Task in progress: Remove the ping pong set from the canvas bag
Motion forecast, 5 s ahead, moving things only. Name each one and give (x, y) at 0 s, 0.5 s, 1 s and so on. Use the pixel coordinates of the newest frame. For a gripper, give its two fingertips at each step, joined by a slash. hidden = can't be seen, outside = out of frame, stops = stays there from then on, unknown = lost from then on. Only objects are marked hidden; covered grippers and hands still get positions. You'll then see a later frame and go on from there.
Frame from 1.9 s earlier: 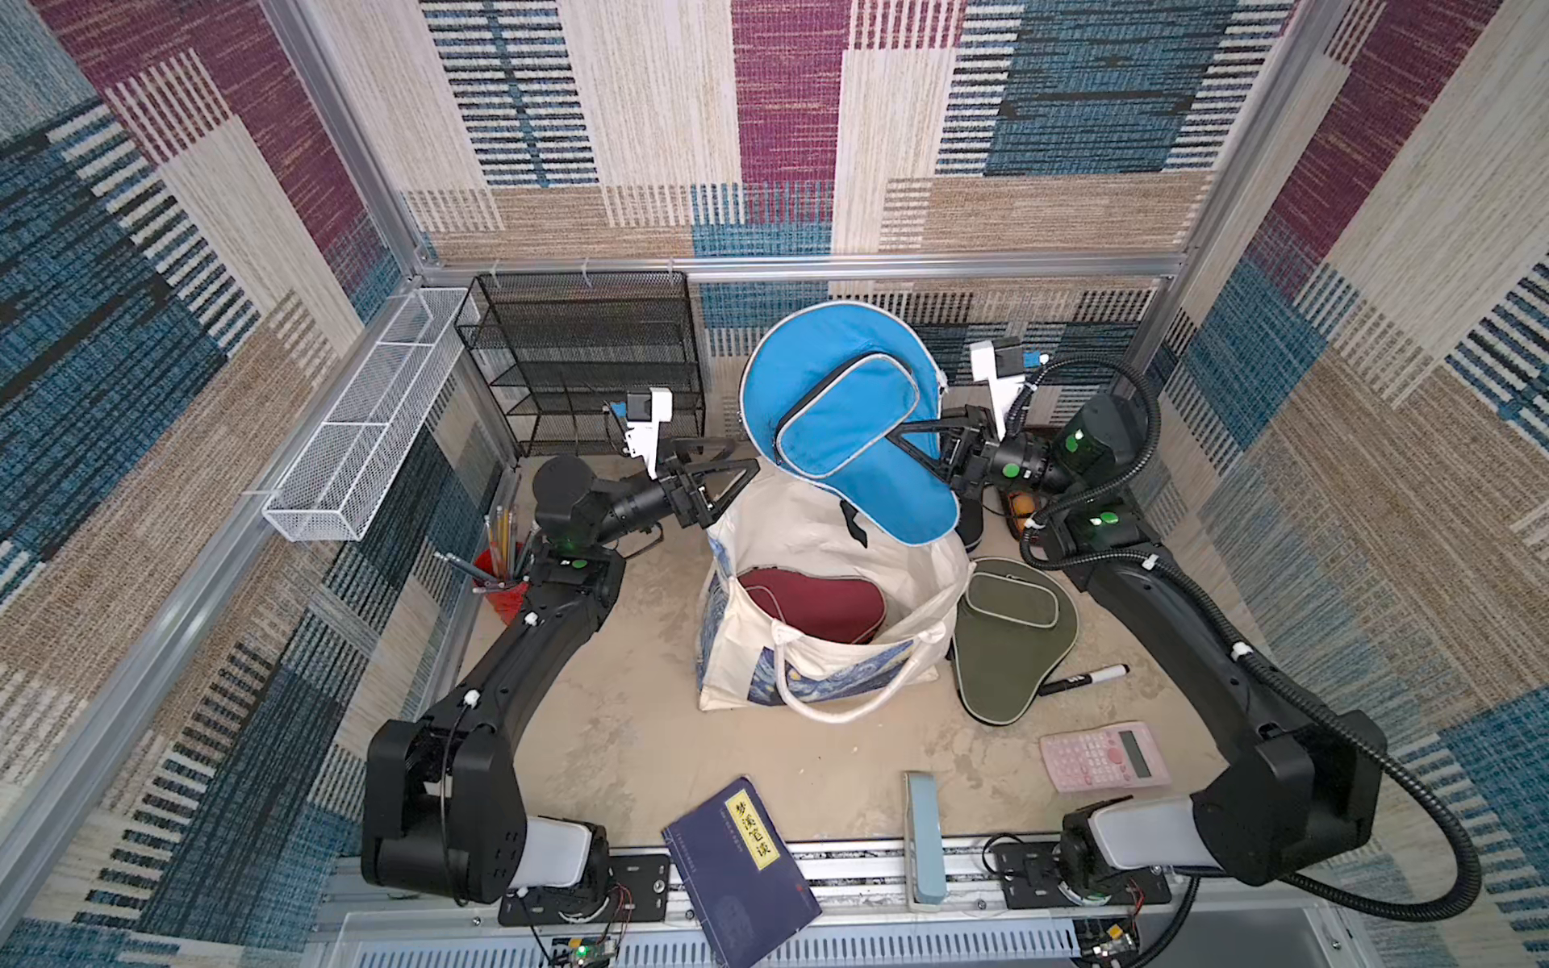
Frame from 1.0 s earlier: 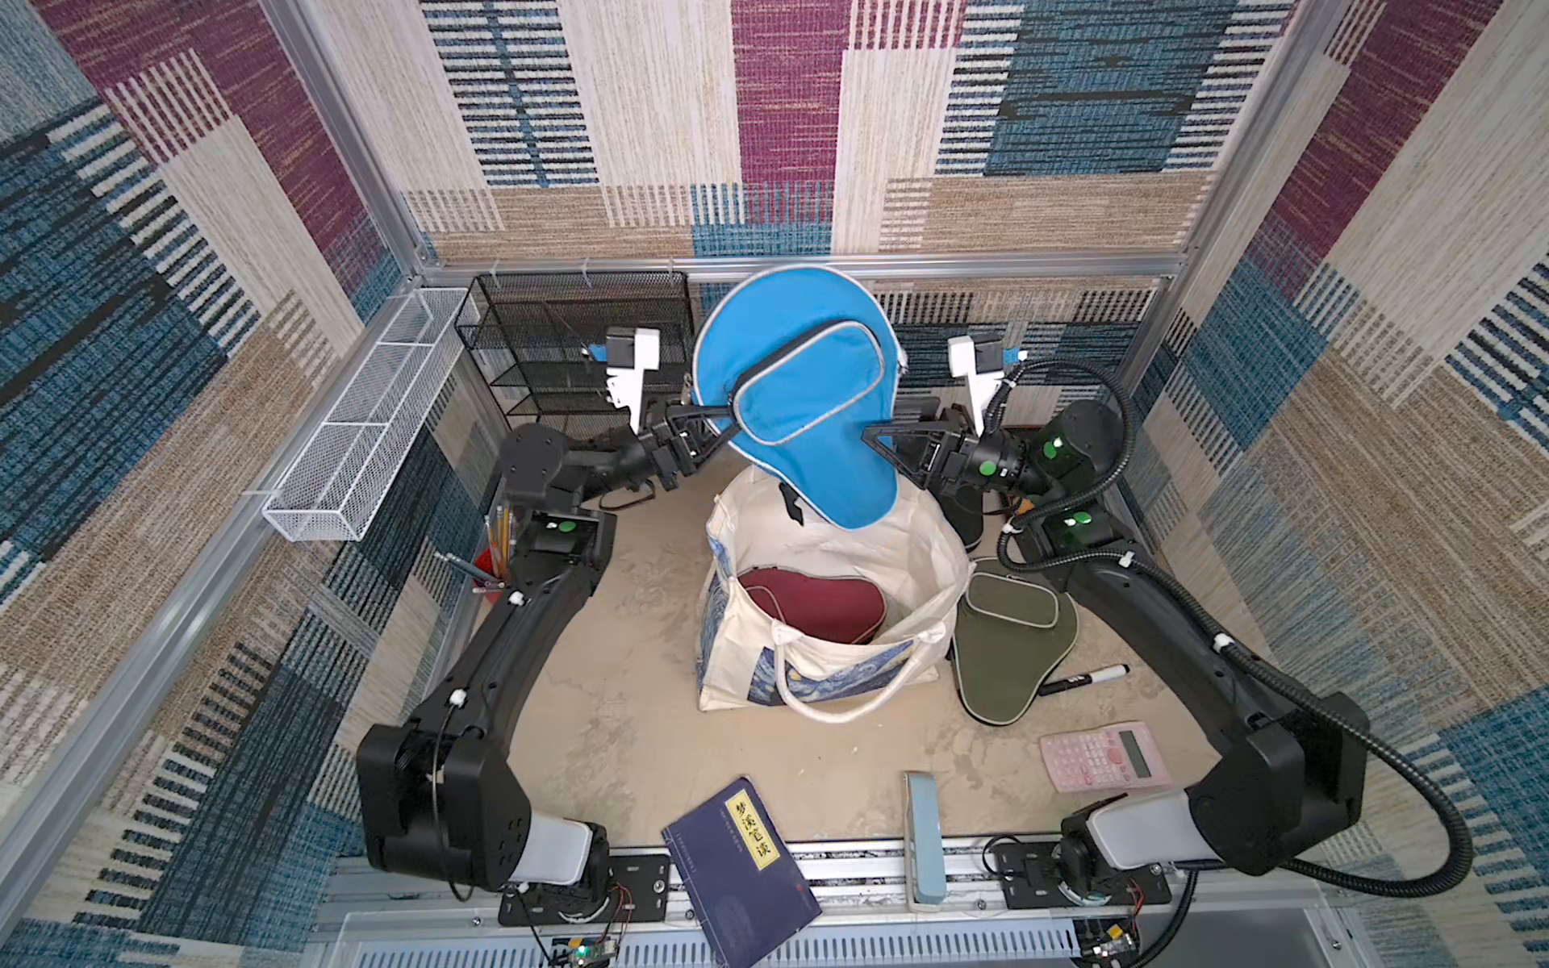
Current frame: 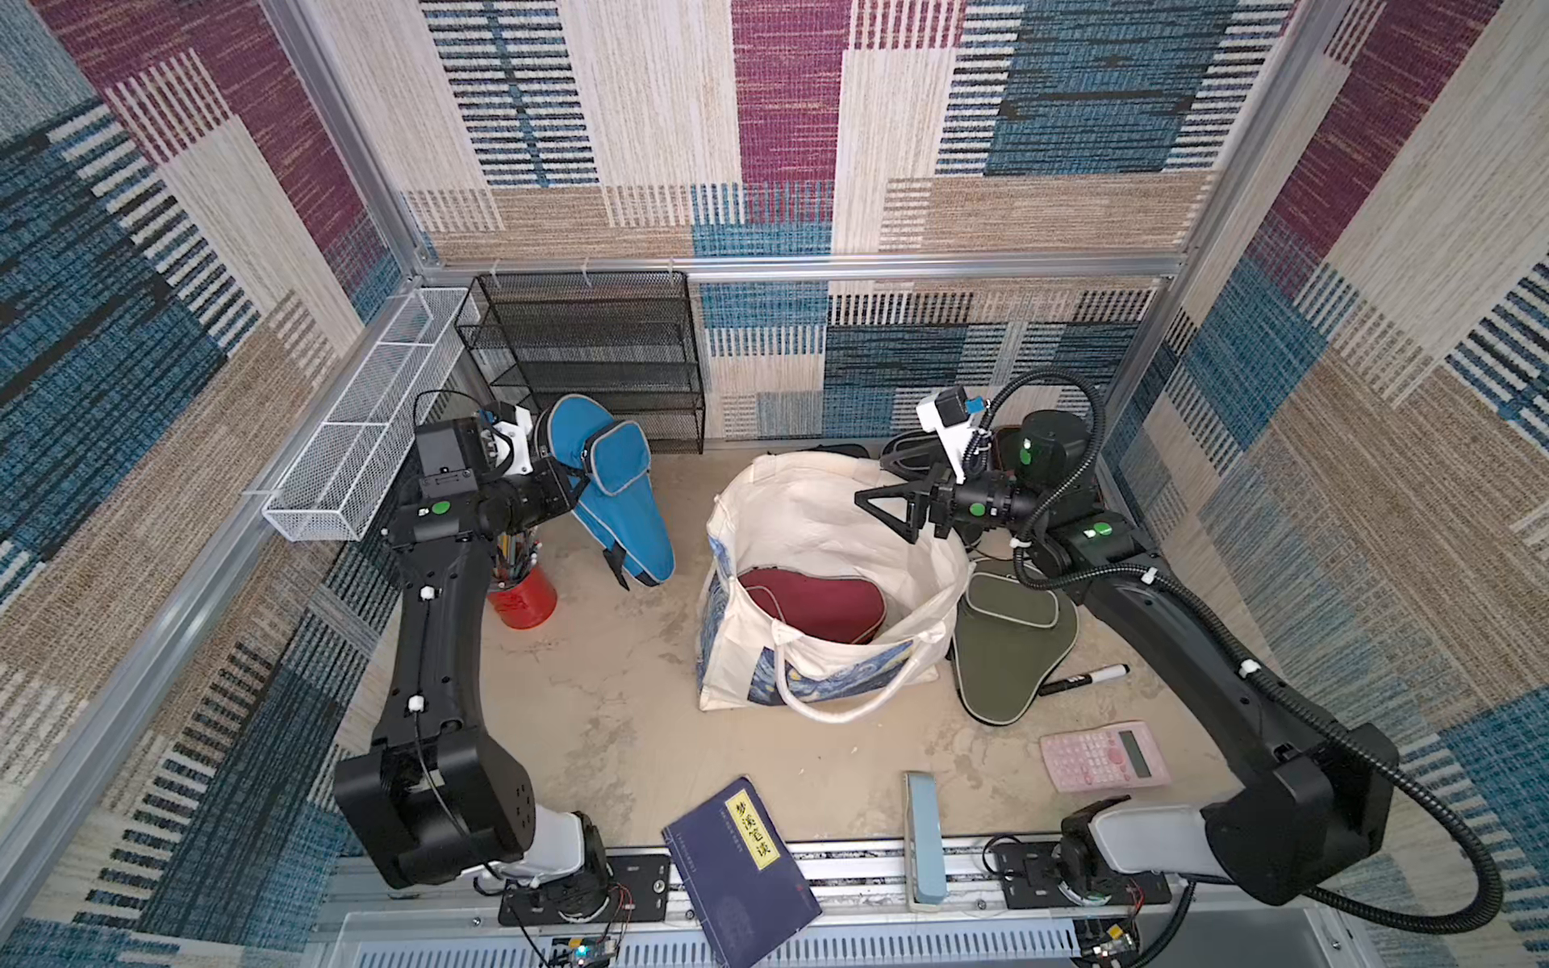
blue paddle case: (608, 486) (632, 513) (642, 510) (652, 507) (667, 502) (683, 495) (697, 494) (707, 498) stops
robot's left gripper: (575, 482)/(585, 477) (599, 512)/(607, 504) (589, 512)/(596, 504) (611, 519)/(616, 510) (646, 512)/(650, 503) (667, 506)/(671, 498) (682, 510)/(689, 497) (669, 526)/(699, 491) (645, 487)/(690, 459) (673, 418)/(730, 413) (729, 482)/(775, 486)

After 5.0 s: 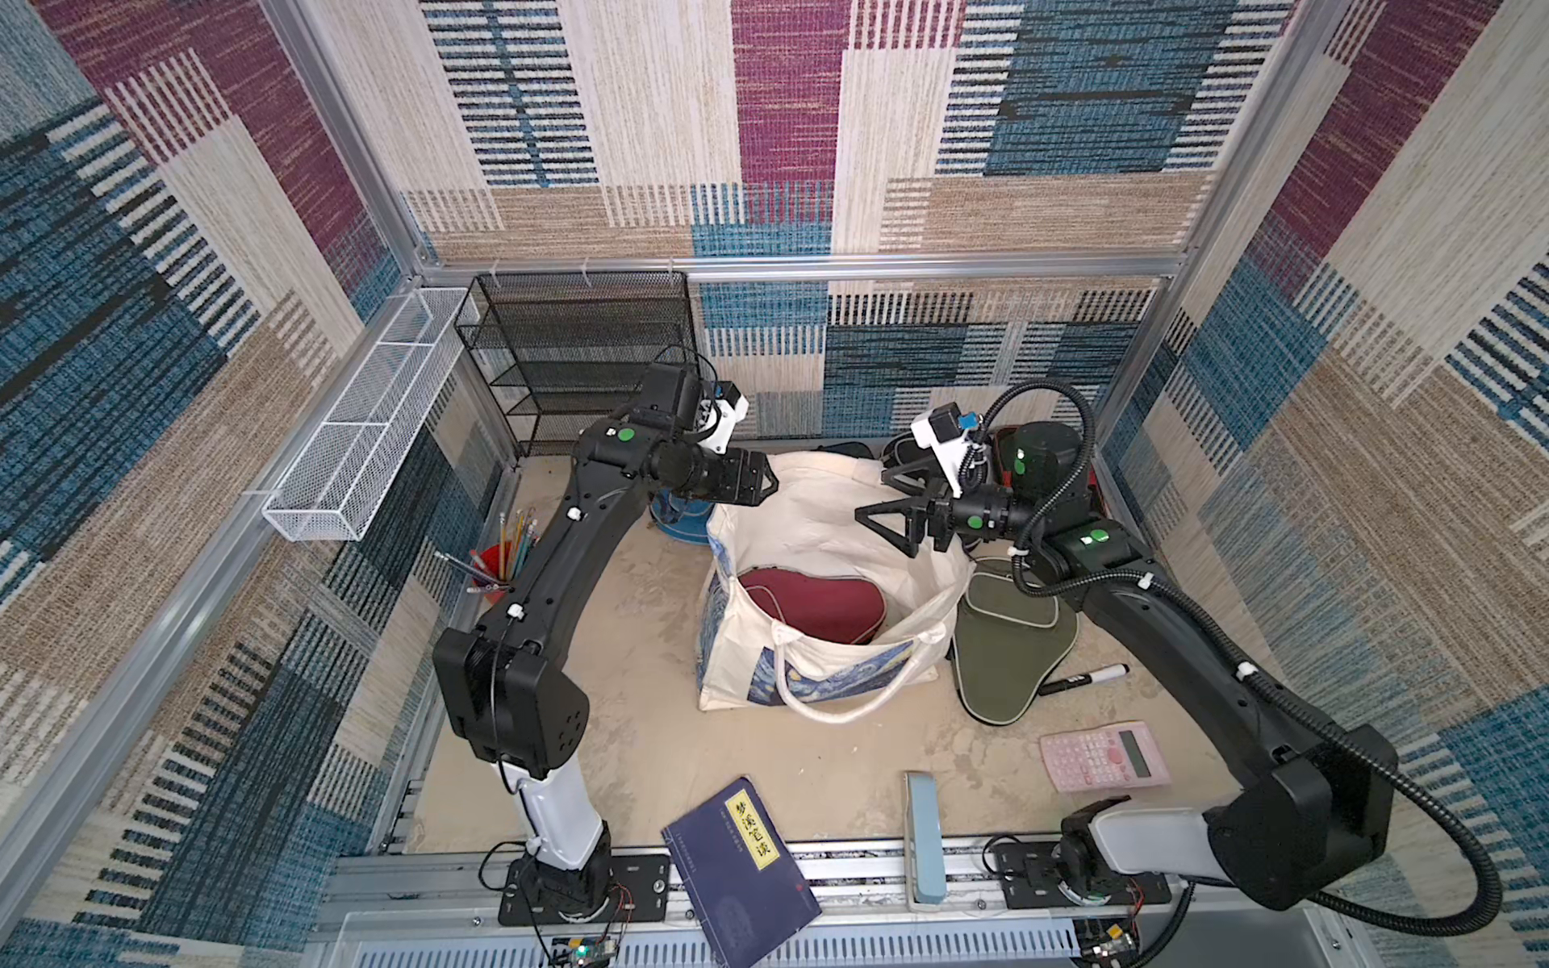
maroon paddle case: (806, 615) (806, 615) (796, 617) (812, 620) (821, 622) (826, 625) (830, 615) (830, 578) (827, 548) (828, 529) (833, 516)
cream canvas tote bag: (833, 583) (833, 586) (842, 617) (848, 618) (850, 601) (848, 591) (848, 592) (846, 591) (845, 583) stops
robot's left gripper: (729, 482)/(775, 486) (754, 499)/(758, 500) (763, 516)/(766, 517) (780, 526)/(782, 528) (798, 530)/(800, 531) (789, 534)/(791, 535) (760, 528)/(762, 529) (750, 511)/(753, 513) (720, 483)/(759, 506) (736, 466)/(766, 502) (763, 489)/(768, 497)
robot's right gripper: (856, 514)/(881, 478) (835, 544)/(860, 498) (827, 611)/(858, 566) (817, 615)/(852, 573) (799, 610)/(823, 566) (803, 608)/(805, 602) (839, 603)/(840, 600) (859, 565)/(862, 563) (871, 538)/(874, 535) (875, 501)/(878, 497) (871, 492)/(878, 482)

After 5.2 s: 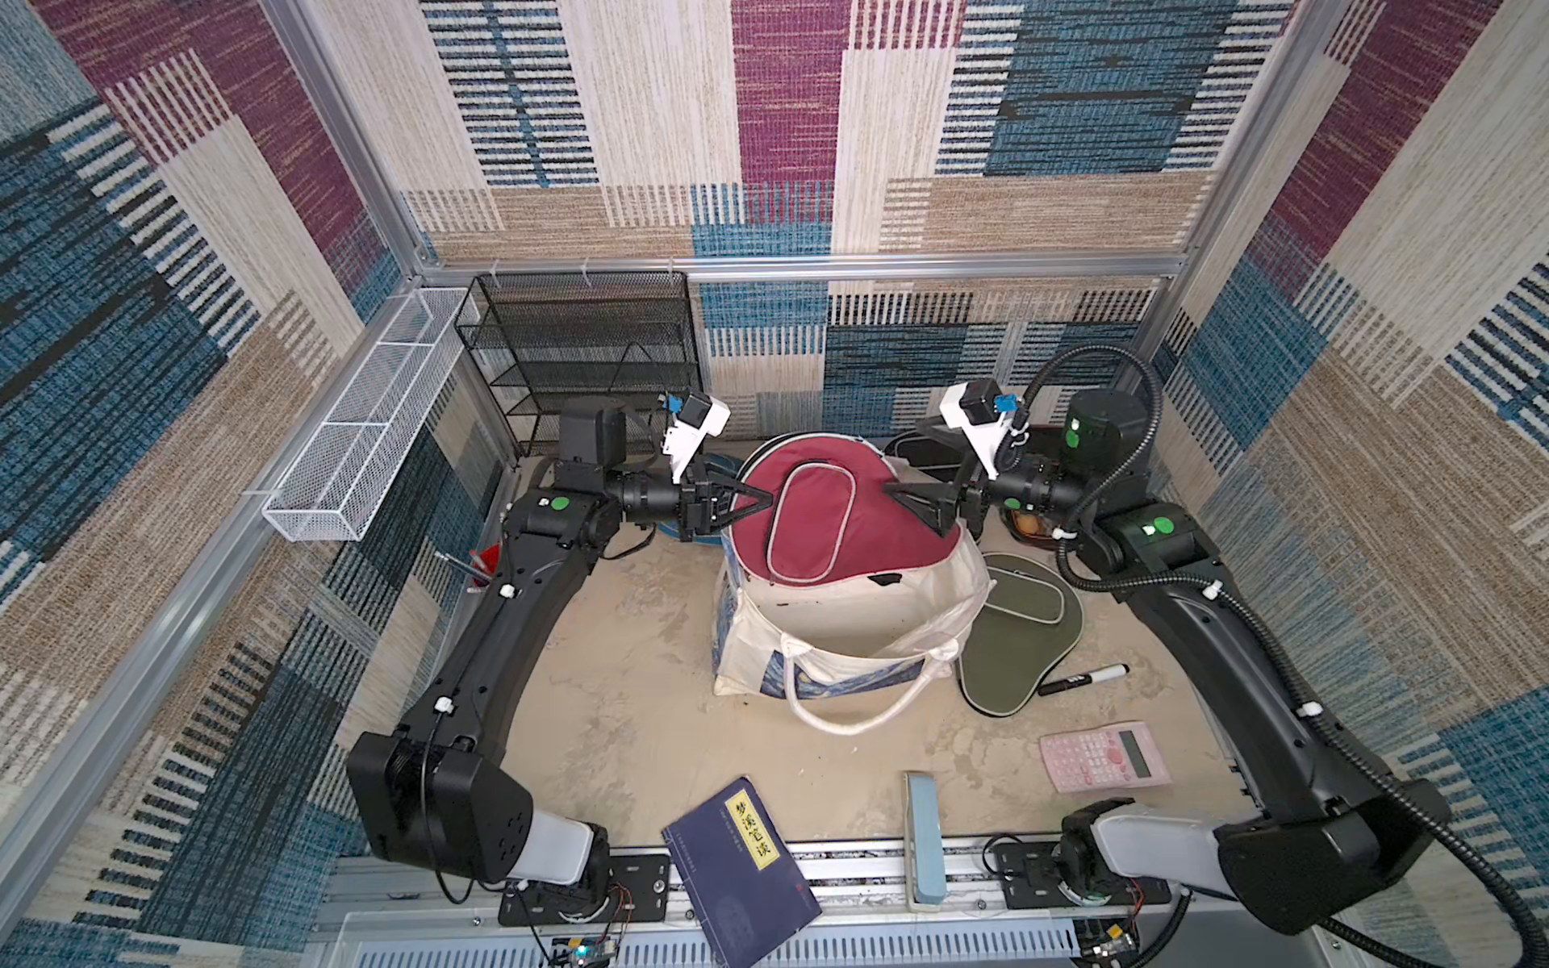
maroon paddle case: (835, 511) (842, 508) (867, 482) (871, 438) (857, 423) (861, 418) (860, 417) (863, 417) (876, 408) (843, 382) (741, 407)
robot's left gripper: (765, 489)/(769, 498) (767, 495)/(771, 504) (729, 474)/(751, 500) (739, 468)/(770, 495) (777, 441)/(801, 481) (784, 455)/(807, 489) (800, 467)/(817, 503) (808, 447)/(820, 471) (817, 433)/(819, 439) (797, 415)/(802, 421) (681, 399)/(693, 405)
robot's right gripper: (883, 488)/(912, 430) (865, 531)/(864, 507) (909, 497)/(909, 493) (919, 462)/(919, 458) (899, 455)/(898, 452) (906, 448)/(905, 445) (906, 444)/(905, 441) (902, 452)/(901, 449) (906, 443)/(905, 441) (905, 493)/(894, 453) (903, 496)/(904, 452)

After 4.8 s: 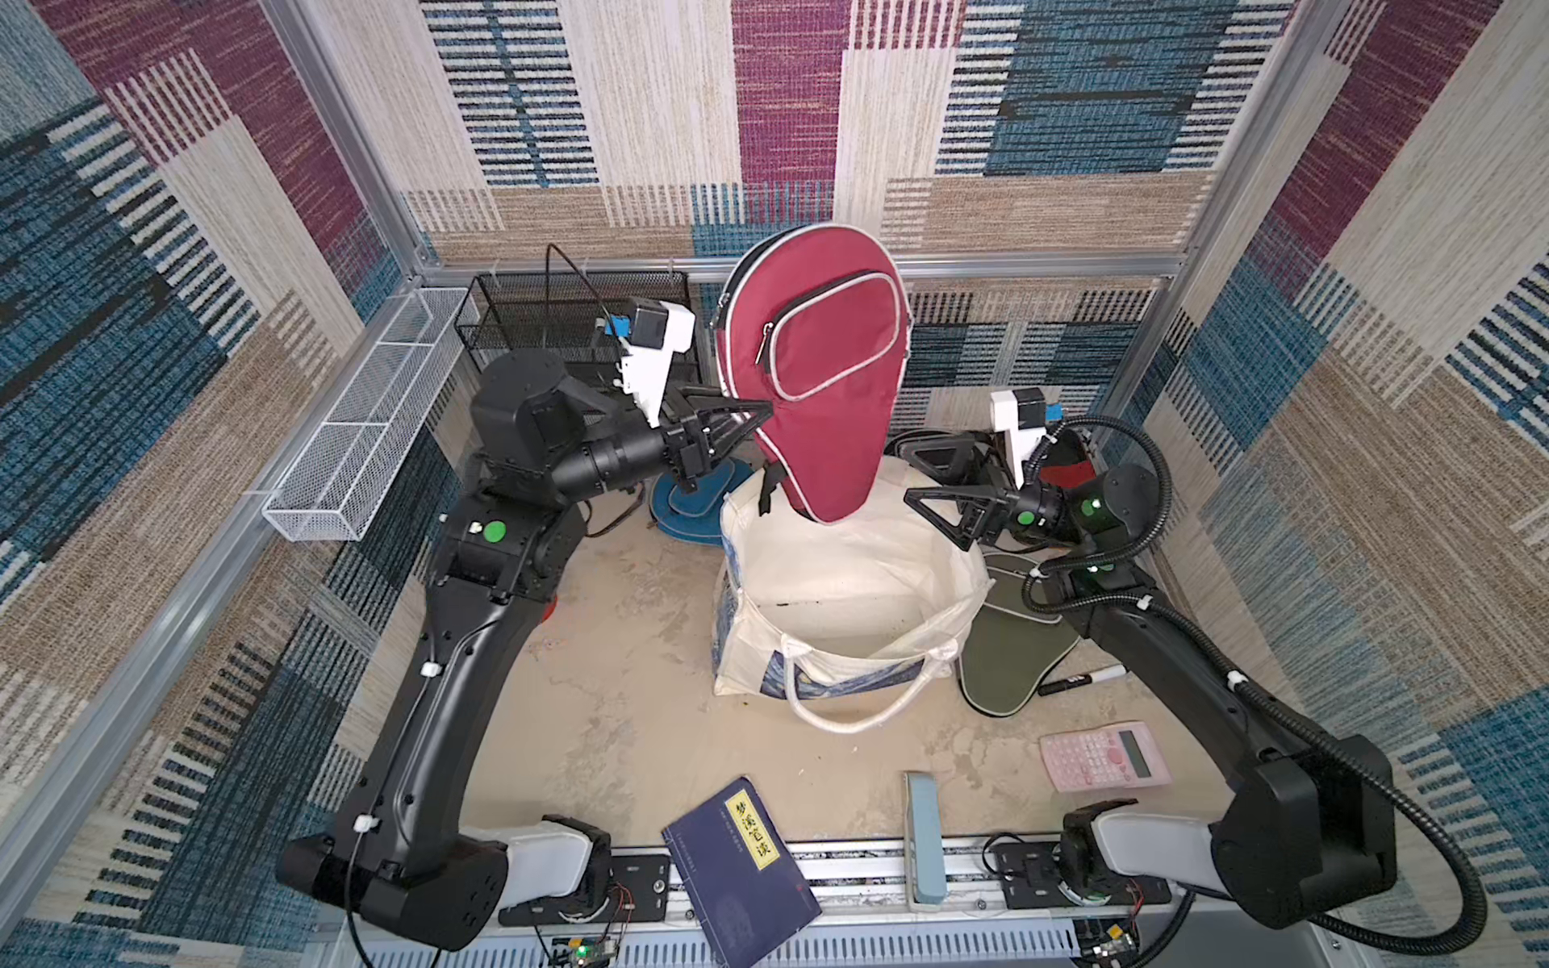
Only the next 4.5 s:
maroon paddle case: (816, 363) (629, 472) (649, 603) (665, 606) (661, 612) (649, 617) (639, 621) stops
robot's left gripper: (761, 398)/(768, 405) (601, 481)/(615, 482) (621, 593)/(633, 592) (644, 597)/(655, 595) (611, 603)/(642, 598) (582, 578)/(623, 575) (569, 559)/(640, 562) (540, 611)/(605, 590) (548, 611)/(611, 594) (564, 593)/(625, 581)
robot's right gripper: (907, 493)/(901, 450) (898, 506)/(903, 465) (896, 516)/(901, 476) (891, 517)/(896, 479) (889, 511)/(895, 474) (896, 483)/(922, 445) (1014, 451)/(1075, 447) (1020, 544)/(1079, 556) (1001, 542)/(1059, 548) (995, 570)/(1058, 572)

